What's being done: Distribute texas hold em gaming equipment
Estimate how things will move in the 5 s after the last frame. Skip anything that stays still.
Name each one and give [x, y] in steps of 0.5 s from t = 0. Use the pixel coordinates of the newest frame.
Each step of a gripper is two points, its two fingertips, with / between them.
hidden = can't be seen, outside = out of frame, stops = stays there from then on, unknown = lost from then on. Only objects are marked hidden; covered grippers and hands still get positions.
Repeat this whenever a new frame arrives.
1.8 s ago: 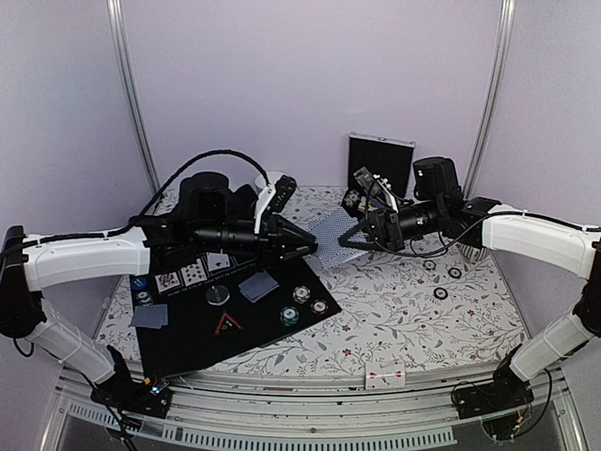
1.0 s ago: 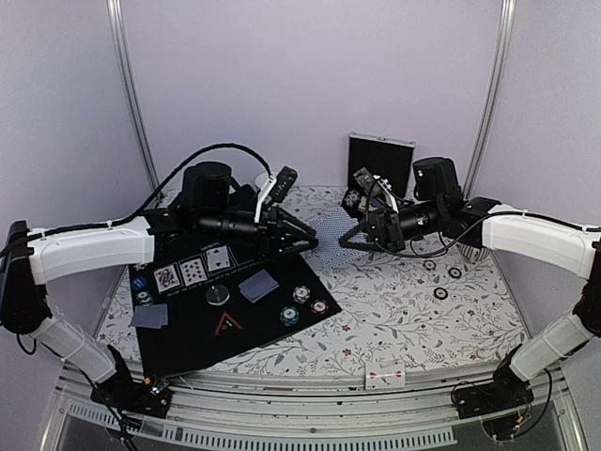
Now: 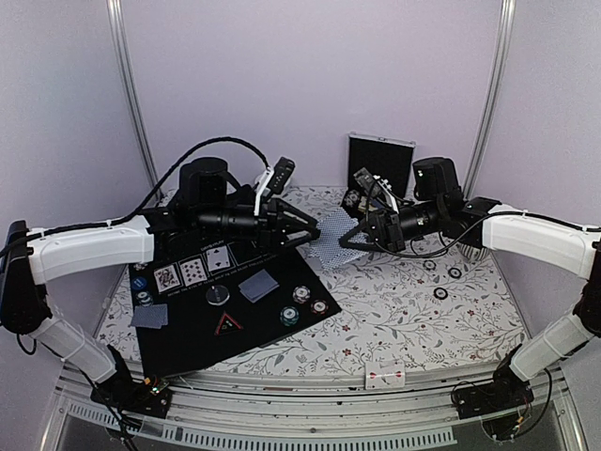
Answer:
deck of blue-backed playing cards: [340, 242] [340, 242] [340, 242] [340, 243] [343, 266] [352, 288] [358, 285] [364, 282] [364, 280] [364, 275] [363, 267]
blue-backed playing card: [334, 234] [334, 234] [334, 234] [334, 235] [333, 251] [313, 261] [276, 249] [239, 236] [241, 243] [244, 249] [244, 249]
blue-backed playing card: hidden hidden hidden hidden [341, 268] [349, 283] [356, 281] [362, 278] [362, 276] [362, 272] [361, 264]
robot's left gripper: [315, 223]/[318, 233] [315, 225]/[318, 234] [315, 223]/[318, 231] [318, 230]/[320, 235] [316, 244]/[316, 244] [309, 259]/[309, 259] [230, 234]/[230, 234] [231, 238]/[231, 238] [238, 248]/[239, 246] [237, 259]/[248, 236] [249, 198]/[267, 184]
robot's right gripper: [340, 243]/[340, 243] [340, 244]/[340, 244] [341, 244]/[341, 244] [341, 244]/[341, 244] [342, 261]/[342, 260] [362, 295]/[362, 295] [367, 288]/[367, 288] [368, 281]/[368, 281] [370, 277]/[370, 277] [371, 275]/[371, 275] [369, 267]/[369, 267]

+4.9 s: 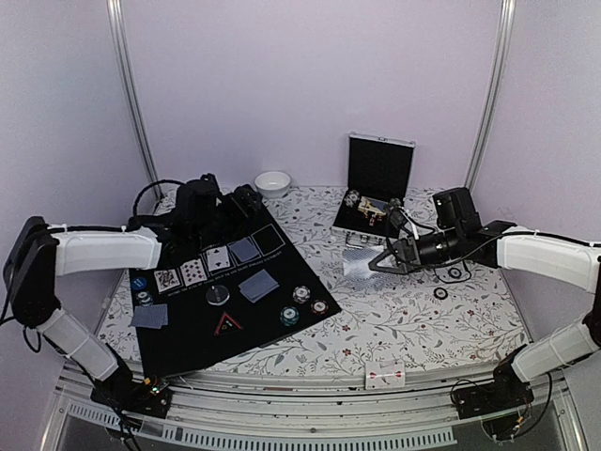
deck of blue-backed playing cards: [364, 268] [356, 264] [351, 260] [350, 256] [350, 264] [356, 269] [359, 274] stops
blue-backed playing card: [362, 264] [353, 260] [346, 255] [346, 252] [338, 239] [295, 215] [280, 196] [268, 234] [271, 240] [270, 252] [272, 243]
robot's left gripper: [242, 216]/[259, 197] [313, 239]/[315, 262] [323, 267]/[324, 274] [328, 269]/[328, 269] [322, 256]/[322, 256] [297, 238]/[297, 238] [268, 204]/[268, 204] [254, 234]/[254, 234] [257, 239]/[257, 239] [256, 250]/[256, 250] [261, 240]/[261, 240]
robot's right gripper: [370, 267]/[370, 267] [358, 264]/[358, 263] [353, 258]/[353, 258] [352, 256]/[352, 256] [351, 260]/[351, 259] [354, 260]/[354, 260] [361, 265]/[361, 265] stops

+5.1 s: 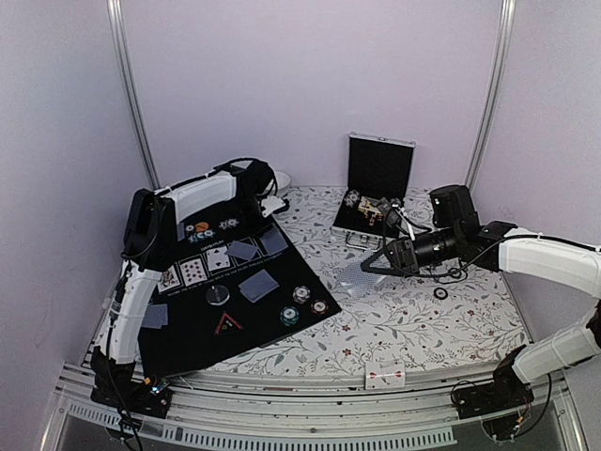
robot's left gripper: [259, 236]/[259, 236] [257, 232]/[257, 232] [251, 227]/[257, 233] [238, 213]/[256, 227] [226, 239]/[247, 251] [238, 247]/[261, 262] [235, 244]/[254, 258] [225, 247]/[245, 262] [223, 247]/[244, 262] [208, 241]/[226, 252] [210, 241]/[229, 252]

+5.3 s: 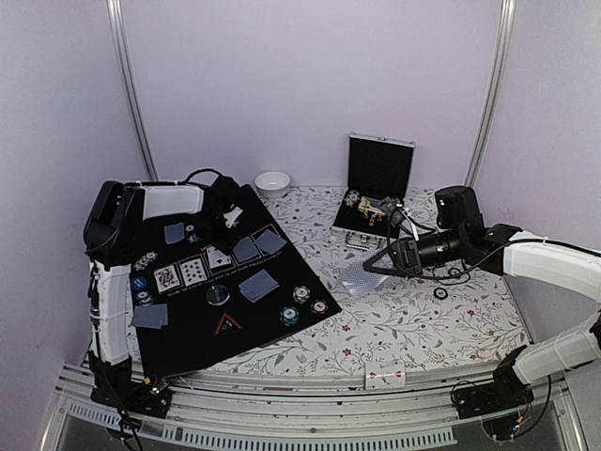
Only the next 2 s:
deck of blue-backed playing cards: [363, 276] [385, 313] [401, 333] [407, 337] [407, 337]
robot's left gripper: [211, 240]/[230, 252] [210, 227]/[233, 239] [207, 217]/[236, 232] [140, 205]/[176, 206] [102, 260]/[130, 244]
robot's right gripper: [365, 267]/[365, 267] [384, 295]/[384, 295] [397, 313]/[420, 328] [434, 219]/[465, 230] [477, 238]/[507, 251]

